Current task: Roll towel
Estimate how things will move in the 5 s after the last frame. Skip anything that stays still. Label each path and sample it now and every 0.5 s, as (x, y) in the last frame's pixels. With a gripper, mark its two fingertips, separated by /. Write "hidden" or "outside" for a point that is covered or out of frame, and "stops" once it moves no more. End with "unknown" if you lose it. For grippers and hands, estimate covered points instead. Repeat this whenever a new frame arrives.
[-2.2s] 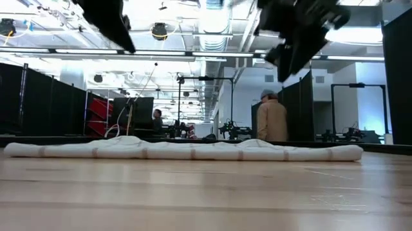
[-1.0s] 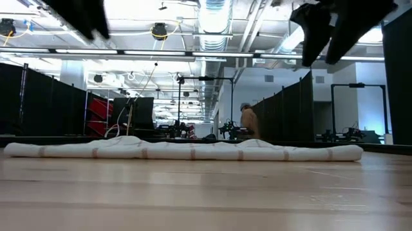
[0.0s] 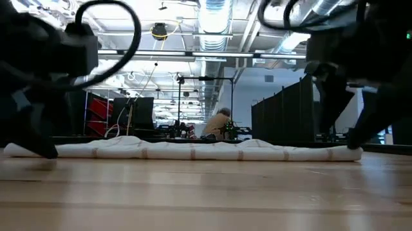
white towel with orange checks: (185, 150) (185, 150) (185, 150) (185, 150) (187, 147) (195, 133) (200, 126) (202, 130) (200, 135) (203, 142) (206, 147)
robot's left gripper: (69, 132)/(54, 151) (76, 139)/(64, 159) (76, 144)/(68, 158) (70, 158)/(69, 158) (37, 147)/(37, 147) (15, 96)/(15, 96) (35, 100)/(35, 100) (71, 106)/(71, 106) (83, 115)/(83, 115) (94, 129)/(93, 128) (116, 118)/(111, 115)
robot's right gripper: (347, 147)/(321, 132) (322, 162)/(305, 148) (317, 163)/(307, 155) (322, 165)/(322, 165) (356, 158)/(356, 158) (393, 108)/(393, 108) (357, 107)/(357, 107) (348, 127)/(348, 127) (330, 133)/(330, 133) (328, 133)/(328, 133) (326, 133)/(326, 133)

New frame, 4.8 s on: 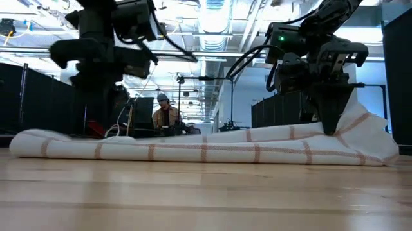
robot's left gripper: (105, 128)/(99, 125) (91, 118)/(83, 115) (91, 124)/(83, 120) (85, 123)/(76, 120) (69, 107)/(56, 105) (80, 135)/(68, 141) (77, 142)/(64, 149) (80, 140)/(68, 148) (72, 151)/(62, 156) (70, 150)/(56, 157) (73, 152)/(56, 163)
robot's right gripper: (328, 133)/(328, 133) (322, 134)/(322, 134) (317, 129)/(315, 133) (332, 107)/(325, 113) (349, 99)/(336, 103) (350, 118)/(337, 119) (354, 131)/(338, 131) (353, 169)/(338, 163) (355, 171)/(340, 165) stops

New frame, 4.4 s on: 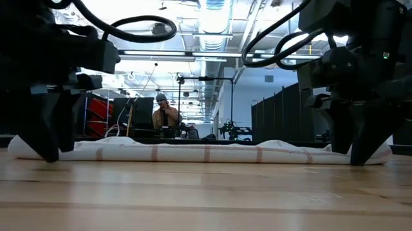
white towel with orange checks: (202, 152) (203, 152) (204, 153) (210, 154) (211, 140) (214, 129) (221, 131) (219, 136) (219, 139) (212, 144) (212, 144)
robot's left gripper: (67, 151)/(55, 157) (74, 150)/(56, 161) (74, 158)/(69, 161) (59, 160)/(59, 160) (41, 130)/(41, 130) (79, 99)/(79, 99) (94, 112)/(94, 112) (101, 128)/(101, 128) stops
robot's right gripper: (356, 171)/(341, 165) (357, 171)/(341, 166) (355, 171)/(343, 167) (380, 164)/(380, 164) (400, 114)/(400, 114) (364, 96)/(364, 96) (358, 115)/(358, 115) (338, 119)/(338, 119) (327, 127)/(327, 131) (312, 84)/(311, 96) (318, 122)/(316, 131)

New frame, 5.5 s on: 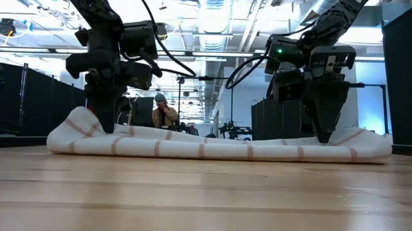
white towel with orange checks: (216, 147) (217, 147) (219, 147) (223, 148) (228, 148) (225, 149) (221, 150) (216, 150) (211, 150) (203, 150) (201, 150)
robot's left gripper: (109, 132)/(109, 132) (116, 132)/(114, 132) (122, 116)/(118, 114) (104, 134)/(97, 133) (111, 115)/(106, 114) (116, 129)/(110, 132) (83, 146)/(77, 147) (112, 96)/(105, 95) (105, 131)/(100, 134) (115, 98)/(110, 98) (85, 68)/(74, 67)
robot's right gripper: (326, 131)/(323, 140) (330, 131)/(327, 140) (329, 130)/(327, 140) (330, 129)/(327, 139) (327, 122)/(323, 132) (316, 138)/(311, 142) (336, 155)/(330, 157) (327, 136)/(320, 139) (331, 136)/(324, 140) (335, 121)/(327, 126) (368, 104)/(354, 108)

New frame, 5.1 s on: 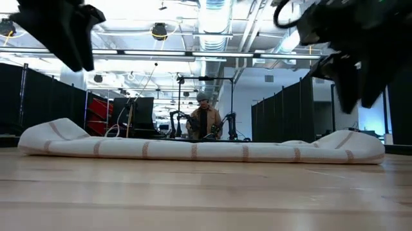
white towel with orange checks: (201, 150) (201, 150) (201, 150) (201, 150) (202, 150) (203, 148) (206, 140) (209, 132) (218, 125) (221, 126) (217, 125)
robot's left gripper: (87, 68)/(77, 68) (105, 96)/(91, 101) (88, 87)/(61, 91) (88, 127)/(69, 144) (83, 141)/(69, 158) (86, 157)/(85, 160) (62, 132)/(62, 132) (69, 112)/(69, 112) (85, 113)/(85, 113) (105, 111)/(105, 111) (107, 108)/(107, 108)
robot's right gripper: (363, 106)/(348, 111) (326, 108)/(309, 115) (351, 121)/(324, 120) (341, 155)/(320, 147) (340, 165)/(321, 156) (330, 165)/(322, 160) (372, 160)/(371, 160) (386, 141)/(386, 141) (357, 108)/(357, 108) (338, 118)/(338, 118) (329, 116)/(329, 116)

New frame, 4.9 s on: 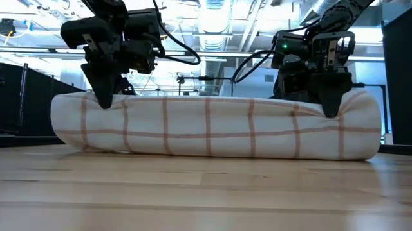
white towel with orange checks: (216, 126) (219, 123) (227, 125) (229, 127) (221, 128) (210, 132) (209, 132) (206, 132) (202, 132) (202, 133) (210, 135)
robot's left gripper: (106, 108)/(106, 108) (107, 108)/(107, 108) (102, 115)/(102, 115) (109, 113)/(109, 113) (104, 110)/(104, 110) (104, 109)/(104, 109) (104, 109)/(104, 109) (104, 109)/(104, 109) (104, 109)/(104, 109) (98, 93)/(98, 93) (115, 106)/(115, 106)
robot's right gripper: (330, 118)/(330, 118) (329, 106)/(329, 106) (347, 97)/(347, 97) (352, 117)/(352, 117) (334, 119)/(335, 128) (317, 131)/(321, 141) (297, 104)/(297, 113) (306, 130)/(304, 136) (321, 144)/(319, 148) (327, 147)/(325, 151) (335, 151)/(332, 156)

